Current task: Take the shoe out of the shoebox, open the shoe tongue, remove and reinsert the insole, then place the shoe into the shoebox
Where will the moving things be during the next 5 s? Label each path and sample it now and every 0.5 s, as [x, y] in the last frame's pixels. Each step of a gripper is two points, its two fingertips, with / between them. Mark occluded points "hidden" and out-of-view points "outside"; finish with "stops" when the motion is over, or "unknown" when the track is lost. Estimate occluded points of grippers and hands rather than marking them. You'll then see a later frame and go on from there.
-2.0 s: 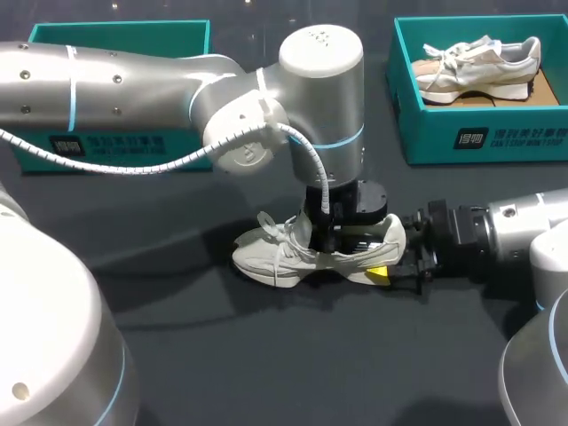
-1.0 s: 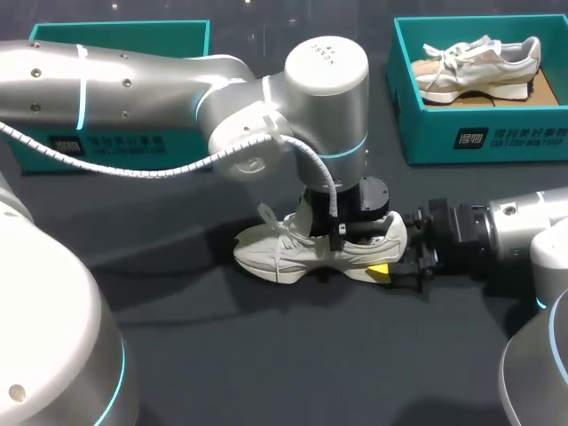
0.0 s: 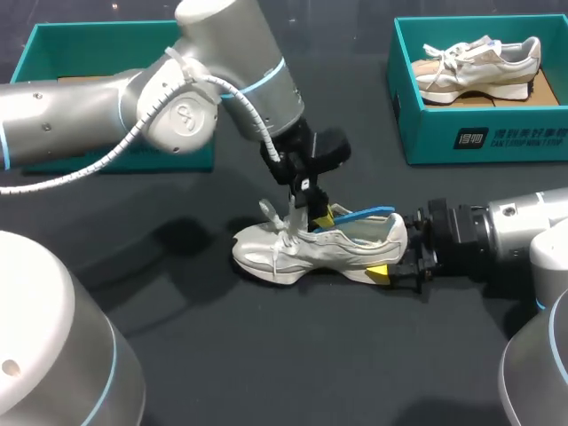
blue and black insole: [326, 230] [343, 228] [351, 225] [351, 229] [351, 230] [353, 228] [362, 216] [382, 200] [400, 185] [412, 167] [416, 124]
robot's left gripper: [329, 225]/[329, 226] [348, 223]/[348, 224] [358, 216]/[359, 222] [361, 205]/[366, 242] [364, 211]/[373, 245] [369, 218]/[374, 235] [373, 216]/[374, 218] [393, 197]/[394, 199] [435, 175]/[436, 177] [436, 168]/[437, 169] [439, 109]/[440, 111]

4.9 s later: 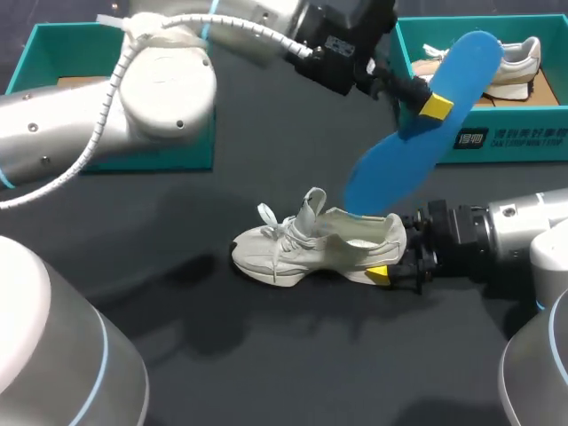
blue and black insole: [422, 126] [391, 114] [364, 111] [330, 125] [323, 141] [321, 144] stops
robot's left gripper: [447, 112]/[448, 113] [413, 97]/[414, 98] [384, 92]/[385, 93] [349, 103]/[349, 104] [339, 121]/[340, 122] stops
robot's right gripper: [367, 273]/[366, 239] [367, 273]/[366, 239] [367, 273]/[366, 239] [367, 273]/[366, 239] [367, 273]/[366, 239] [369, 275]/[368, 238] [383, 273]/[383, 236] [393, 260]/[392, 223] [385, 258]/[386, 219] [376, 253]/[379, 212] [360, 234]/[360, 193]

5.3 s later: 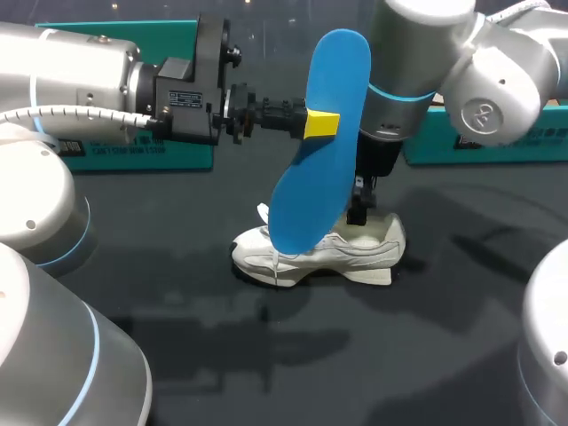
white sneaker: [319, 249] [319, 249] [319, 249] [319, 247] [319, 237] [321, 232] [326, 233] [325, 233] [319, 238] stops
robot's right gripper: [350, 228]/[351, 188] [343, 231]/[347, 192] [339, 239]/[343, 203] [341, 233]/[342, 223] [348, 228]/[348, 227] [354, 226]/[355, 225] [352, 235]/[354, 234] [350, 242]/[352, 241] [337, 248]/[339, 248] [337, 250]/[339, 250] [321, 242]/[347, 243]

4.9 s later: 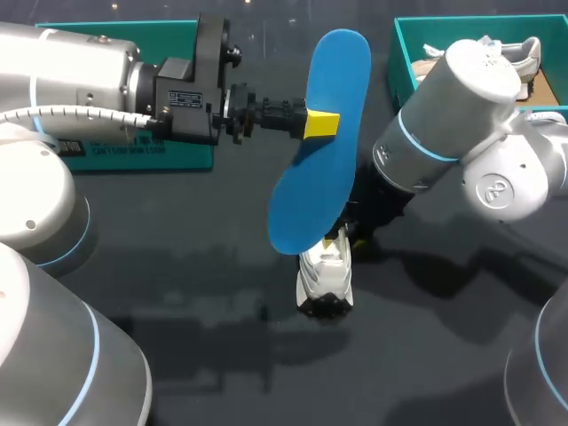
blue and black insole: [320, 145] [320, 145] [320, 145] [320, 145] [320, 129] [320, 110] [317, 113] [313, 117] [312, 122] [316, 125] [322, 121]
robot's left gripper: [337, 123]/[337, 124] [337, 123]/[337, 124] [337, 123]/[337, 124] [337, 123]/[337, 124] [336, 115]/[337, 117] [331, 105]/[331, 108] [322, 113]/[322, 117] [321, 118]/[321, 122] [326, 124]/[326, 128] [327, 138]/[326, 141] [337, 137]/[336, 140]
robot's right gripper: [324, 247]/[344, 247] [325, 242]/[364, 244] [348, 202]/[386, 215] [353, 163]/[386, 186] [355, 152]/[383, 179] [360, 142]/[381, 174] [373, 117]/[382, 159] [376, 107]/[379, 153] [371, 107]/[368, 155] [354, 91]/[350, 142] [344, 93]/[341, 144]

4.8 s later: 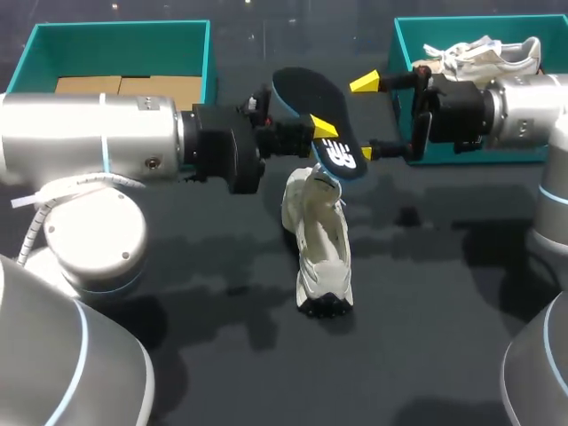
blue and black insole: [319, 122] [327, 121] [328, 126] [329, 130] [331, 135] [336, 145] [338, 149] [337, 153] stops
robot's left gripper: [335, 137]/[334, 140] [339, 133]/[338, 136] [345, 136]/[344, 139] [342, 143]/[341, 146] [338, 134]/[334, 150] [301, 97]/[291, 147] [285, 87]/[274, 139] [291, 36]/[265, 89] [311, 9]/[272, 55] [346, 25]/[295, 57] [360, 44]/[303, 56]
robot's right gripper: [349, 92]/[346, 143] [335, 97]/[331, 147] [325, 111]/[323, 133] [324, 119]/[324, 128] [324, 123]/[324, 126] [332, 139]/[332, 142] [333, 142]/[333, 145] [331, 150]/[331, 153] stops

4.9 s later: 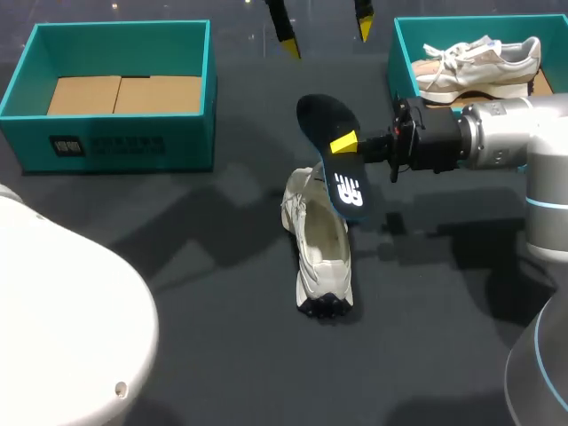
blue and black insole: [335, 155] [335, 155] [335, 155] [335, 155] [335, 155] [335, 155] [335, 155] [334, 153] [328, 158] [321, 160] [322, 161]
robot's left gripper: [359, 41]/[302, 57] [368, 52]/[310, 55] [363, 44]/[305, 53] [326, 60]/[270, 83] [315, 68]/[266, 102] [305, 86]/[267, 126] [306, 108]/[278, 149] [304, 116]/[288, 160] [310, 116]/[300, 159] [317, 131]/[311, 150] [323, 134]/[320, 146]
robot's right gripper: [330, 150]/[330, 153] [330, 150]/[330, 153] [330, 150]/[330, 153] [330, 150]/[330, 153] [330, 150]/[330, 153] [330, 150]/[330, 153] [330, 150]/[330, 153] [328, 149]/[327, 152] [323, 150]/[322, 153] [315, 153]/[315, 156] [316, 154]/[316, 157]

